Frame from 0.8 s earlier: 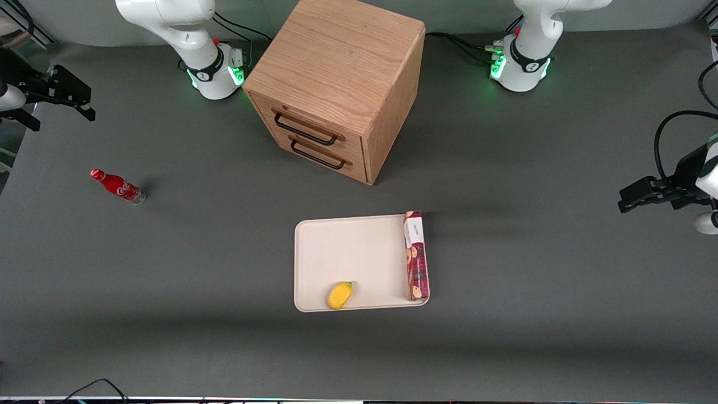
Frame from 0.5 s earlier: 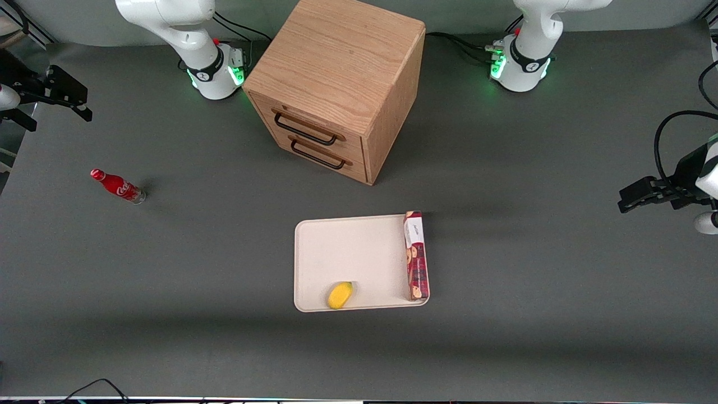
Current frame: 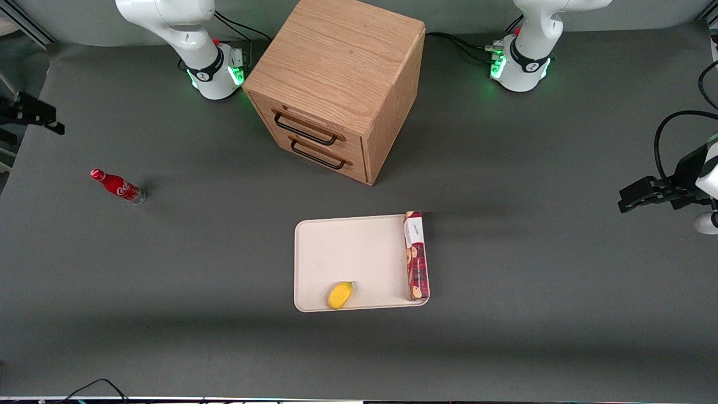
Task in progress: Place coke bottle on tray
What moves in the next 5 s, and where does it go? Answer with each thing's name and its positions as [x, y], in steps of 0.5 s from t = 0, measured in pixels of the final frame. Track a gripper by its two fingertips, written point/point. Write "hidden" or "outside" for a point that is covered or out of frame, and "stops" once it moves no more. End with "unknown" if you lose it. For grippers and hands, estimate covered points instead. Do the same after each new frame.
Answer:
red coke bottle: [120, 187] [120, 187] [120, 187] [117, 185] [114, 183] [156, 182] [211, 184] [295, 231] [309, 236] stops
left gripper: [63, 134]/[59, 127] [93, 170]/[96, 164] [108, 180]/[113, 172] [100, 179]/[106, 171] [91, 179]/[99, 170] [133, 175]/[141, 165] [189, 173]/[197, 162] [287, 231]/[296, 219] [304, 240]/[313, 228] [240, 191]/[248, 179] [158, 154]/[162, 144]

